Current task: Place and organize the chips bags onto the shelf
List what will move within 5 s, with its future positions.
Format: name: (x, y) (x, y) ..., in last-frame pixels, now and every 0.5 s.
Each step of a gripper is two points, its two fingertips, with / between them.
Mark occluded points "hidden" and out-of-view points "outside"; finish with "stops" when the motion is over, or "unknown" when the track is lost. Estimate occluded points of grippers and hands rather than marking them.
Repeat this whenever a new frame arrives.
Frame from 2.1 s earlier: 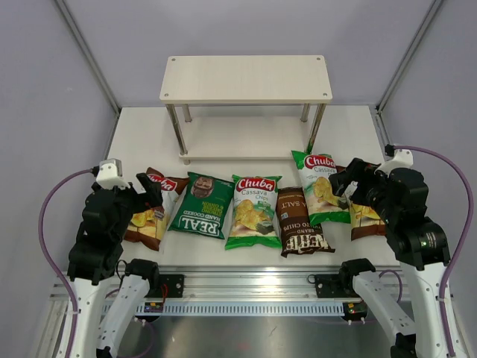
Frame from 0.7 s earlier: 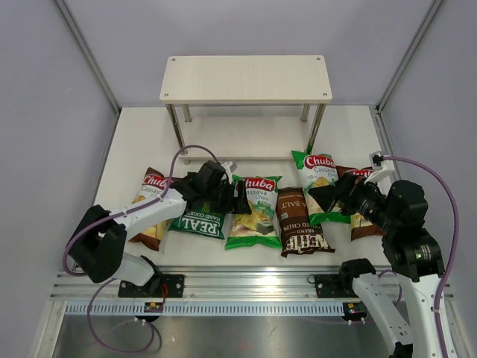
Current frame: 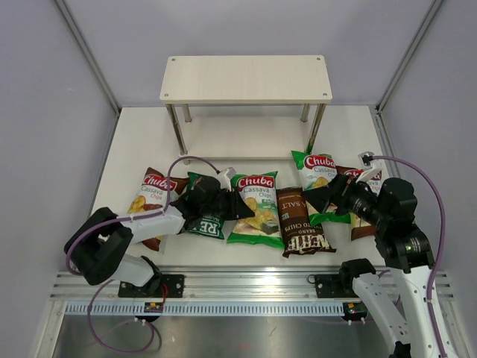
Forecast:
green Chuba chips bag: (256, 210) (248, 206) (245, 185) (241, 176) (247, 174) (258, 174) (238, 148) (223, 79) (248, 56) (269, 59) (283, 65)
robot's left gripper: (250, 213)/(253, 213) (244, 210)/(245, 210) (240, 195)/(241, 195) (238, 190)/(239, 190) (232, 188)/(235, 189) (168, 173)/(191, 174) (138, 186)/(167, 185) (138, 191)/(169, 192) (141, 194)/(171, 196) stops
robot's right gripper: (303, 192)/(319, 191) (292, 199)/(306, 201) (277, 214)/(284, 214) (259, 220)/(265, 215) (252, 211)/(253, 211) (253, 189)/(253, 189) (238, 148)/(238, 148) (229, 73)/(229, 73) (253, 53)/(253, 53) (277, 75)/(277, 75) (294, 90)/(294, 90)

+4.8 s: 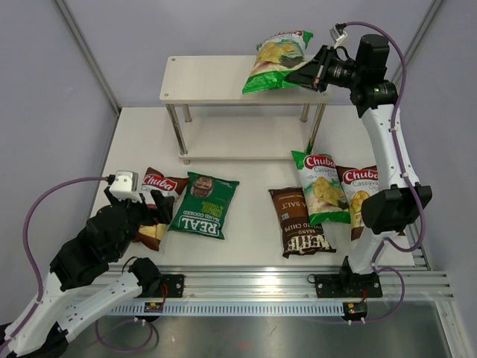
green Chuba chips bag: (279, 63) (288, 69) (297, 69) (300, 67) stops
dark green REAL chips bag: (203, 206) (203, 206) (203, 206) (203, 206) (203, 206) (203, 206) (203, 206) (203, 206) (206, 205) (212, 202) (219, 199)
robot's left gripper: (143, 194)/(172, 196) (142, 194)/(171, 197) (144, 195)/(173, 198) (143, 195)/(172, 198) (143, 195)/(172, 198) (150, 194)/(180, 197) (157, 193)/(186, 192) (156, 197)/(184, 198) (155, 196)/(184, 197) (157, 196)/(185, 198) (177, 206)/(196, 198)
robot's right gripper: (286, 79)/(286, 79) (303, 93)/(304, 94) (311, 96)/(311, 96) (314, 90)/(314, 90) (312, 88)/(317, 100) (315, 89)/(327, 104) (293, 166)/(302, 174) (222, 209)/(238, 213) (212, 212)/(222, 216) (220, 209)/(221, 209) (229, 199)/(229, 199)

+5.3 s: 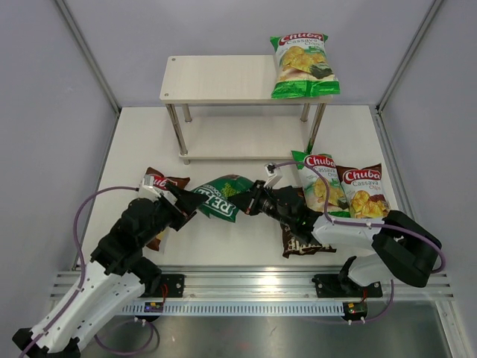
dark green REAL chips bag: (222, 197) (226, 191) (222, 187) (210, 184) (194, 169) (188, 122) (207, 83) (226, 67) (240, 64) (244, 68) (243, 72)
robot's left gripper: (195, 210)/(207, 196) (204, 210)/(210, 191) (205, 203)/(208, 188) (197, 191)/(198, 186) (185, 175)/(186, 173) (175, 126)/(177, 122) (200, 89)/(203, 83) (223, 74)/(227, 68) (234, 73)/(238, 68) (237, 77)/(244, 67) (230, 88)/(243, 69)
robot's right gripper: (230, 198)/(230, 198) (229, 195)/(229, 195) (221, 198)/(221, 198) (219, 204)/(225, 199) (247, 197)/(257, 191) (269, 200)/(284, 198) (294, 201)/(306, 199) (310, 205)/(321, 203) (317, 208)/(327, 205) (319, 207)/(330, 205) (320, 204)/(333, 203)

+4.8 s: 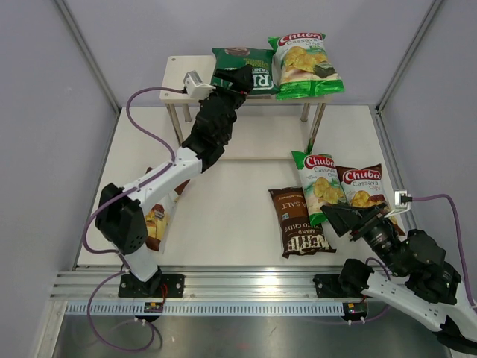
green Chuba chips bag: (323, 188) (323, 188) (323, 188) (323, 188) (323, 187) (315, 183) (293, 186) (241, 211) (220, 223) (223, 218) (217, 212)
robot's left gripper: (233, 84)/(246, 65) (221, 97)/(235, 78) (191, 106)/(209, 88) (171, 169)/(194, 161) (158, 192)/(183, 188) (163, 192)/(188, 189) (175, 191)/(198, 186) (179, 200)/(199, 188) (178, 215)/(196, 201) (178, 219)/(195, 205) (179, 216)/(193, 201)
robot's right gripper: (322, 205)/(333, 204) (291, 201)/(314, 199) (282, 190)/(307, 192) (296, 187)/(319, 186) (313, 187)/(322, 186) (314, 183)/(319, 183) (296, 189)/(299, 188) (254, 218)/(256, 216) (230, 225)/(231, 223) (227, 220)/(228, 218) (226, 212)/(227, 211)

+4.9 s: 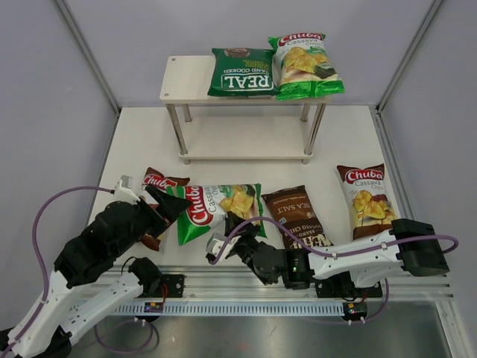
green Chuba chips bag: (218, 212) (210, 208) (188, 196) (161, 177) (133, 127) (134, 66) (162, 59) (180, 60) (181, 62) (182, 61) (184, 59)
robot's left gripper: (175, 216)/(190, 201) (188, 212)/(199, 197) (185, 203)/(186, 201) (135, 184)/(137, 181) (114, 135)/(116, 129) (119, 78)/(120, 72) (155, 67)/(156, 61) (168, 71)/(171, 59) (168, 77)/(174, 59) (169, 72)/(172, 61) (177, 70)/(179, 62)
robot's right gripper: (227, 213)/(228, 212) (222, 214)/(223, 213) (216, 220)/(229, 204) (229, 222)/(253, 198) (240, 211)/(268, 199) (261, 206)/(288, 198) (271, 205)/(296, 197) (278, 205)/(302, 197) stops

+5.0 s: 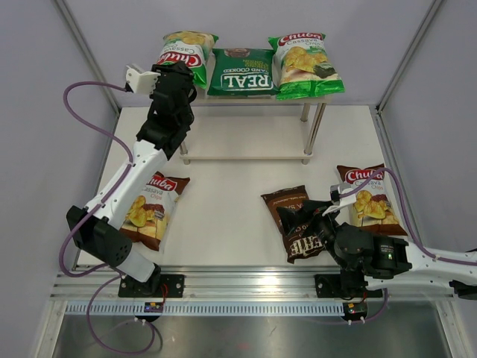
brown Chuba chips bag: (152, 209) (152, 209) (152, 209) (152, 209) (152, 209) (153, 208) (153, 207) (149, 198) (146, 190) (162, 189) (183, 191)
robot's left gripper: (177, 70)/(179, 62) (174, 88)/(179, 72) (152, 99)/(161, 72) (127, 145)/(153, 130) (146, 177)/(173, 173) (133, 187)/(153, 177) (151, 190)/(162, 182) (151, 178)/(154, 176) (133, 165)/(137, 163) (159, 172)/(161, 171) (172, 173)/(173, 172)
robot's right gripper: (277, 207)/(302, 200) (275, 207)/(300, 200) (257, 204)/(284, 196) (237, 222)/(258, 210) (248, 241)/(263, 221) (255, 275)/(257, 247) (259, 301)/(252, 272) (254, 288)/(253, 258) (233, 252)/(245, 231) (209, 239)/(224, 217) (199, 241)/(211, 220)

